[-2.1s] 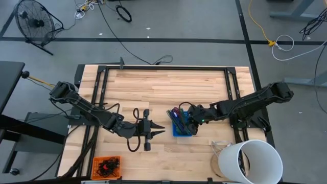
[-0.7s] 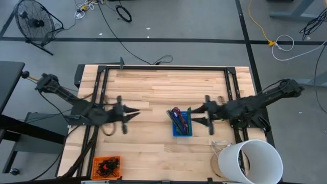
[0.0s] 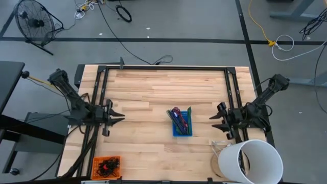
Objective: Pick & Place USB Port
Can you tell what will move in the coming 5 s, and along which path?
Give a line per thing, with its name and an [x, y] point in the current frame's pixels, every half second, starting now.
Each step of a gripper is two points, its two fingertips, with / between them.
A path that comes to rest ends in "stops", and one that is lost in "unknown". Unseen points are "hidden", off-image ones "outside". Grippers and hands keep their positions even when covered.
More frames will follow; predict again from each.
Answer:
robot's left gripper: [124, 116]/[124, 118] [126, 126]/[125, 129] [126, 127]/[125, 129] [126, 127]/[125, 129] [128, 110]/[128, 113] [122, 92]/[122, 94] [121, 86]/[121, 88] [119, 83]/[120, 84] [119, 82]/[120, 84] [119, 82]/[120, 84] [129, 106]/[129, 108]
robot's right gripper: [212, 126]/[210, 119] [209, 129]/[207, 123] [208, 129]/[206, 123] [208, 129]/[207, 122] [210, 109]/[210, 103] [216, 92]/[217, 87] [216, 89]/[218, 85] [216, 86]/[218, 83] [205, 104]/[207, 98] [205, 109]/[205, 103] [205, 108]/[205, 103]

